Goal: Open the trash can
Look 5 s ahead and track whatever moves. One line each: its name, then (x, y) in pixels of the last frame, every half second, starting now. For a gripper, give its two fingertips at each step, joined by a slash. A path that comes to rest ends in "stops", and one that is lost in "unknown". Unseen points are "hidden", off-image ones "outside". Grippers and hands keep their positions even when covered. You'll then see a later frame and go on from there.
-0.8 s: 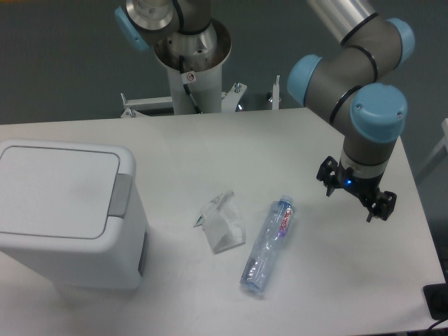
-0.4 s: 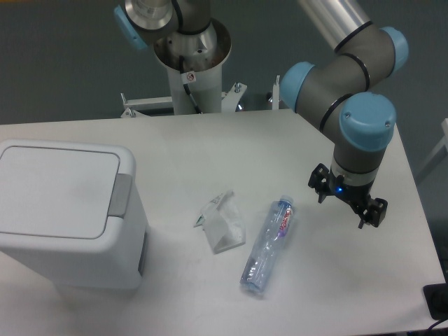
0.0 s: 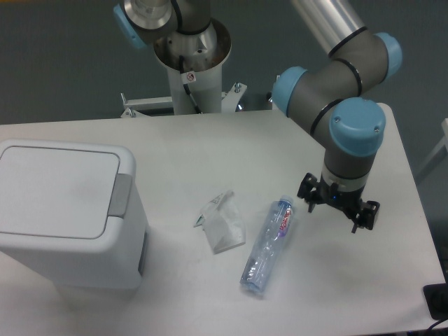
white trash can lid: (56, 192) (56, 192) (56, 192) (56, 192) (56, 192) (56, 192) (56, 192) (18, 173) (7, 168) stops
gripper: (355, 228)/(315, 209) (336, 239)/(292, 228) (289, 239)/(242, 230) (230, 227)/(179, 216) (181, 212)/(127, 196) (171, 207)/(120, 192) (179, 211)/(128, 197) (180, 213)/(129, 199) (180, 212)/(128, 198) (253, 207)/(200, 196) (350, 207)/(304, 194)

